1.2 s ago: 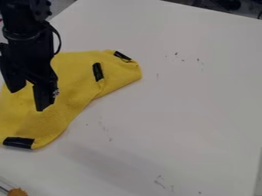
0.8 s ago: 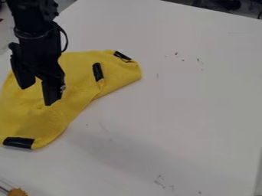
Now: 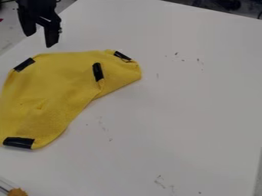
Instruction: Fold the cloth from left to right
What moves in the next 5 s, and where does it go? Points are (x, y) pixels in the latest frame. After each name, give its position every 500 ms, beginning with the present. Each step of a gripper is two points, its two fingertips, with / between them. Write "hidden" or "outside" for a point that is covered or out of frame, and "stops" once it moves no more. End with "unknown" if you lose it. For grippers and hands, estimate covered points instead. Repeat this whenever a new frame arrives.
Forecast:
yellow cloth with black tape: (59, 90) (59, 90) (58, 90) (55, 89) (50, 89) (44, 79) (56, 91) (65, 105) (69, 111) (72, 108) (72, 108)
black robot gripper: (29, 35)/(50, 46) (20, 49)/(41, 59) (17, 59)/(34, 67) (17, 62)/(28, 66) (16, 64)/(20, 65) (23, 34)/(27, 36) (59, 51)/(63, 53) (83, 70)/(93, 74) (95, 70)/(115, 81) (104, 46)/(131, 65) (112, 34)/(133, 52)

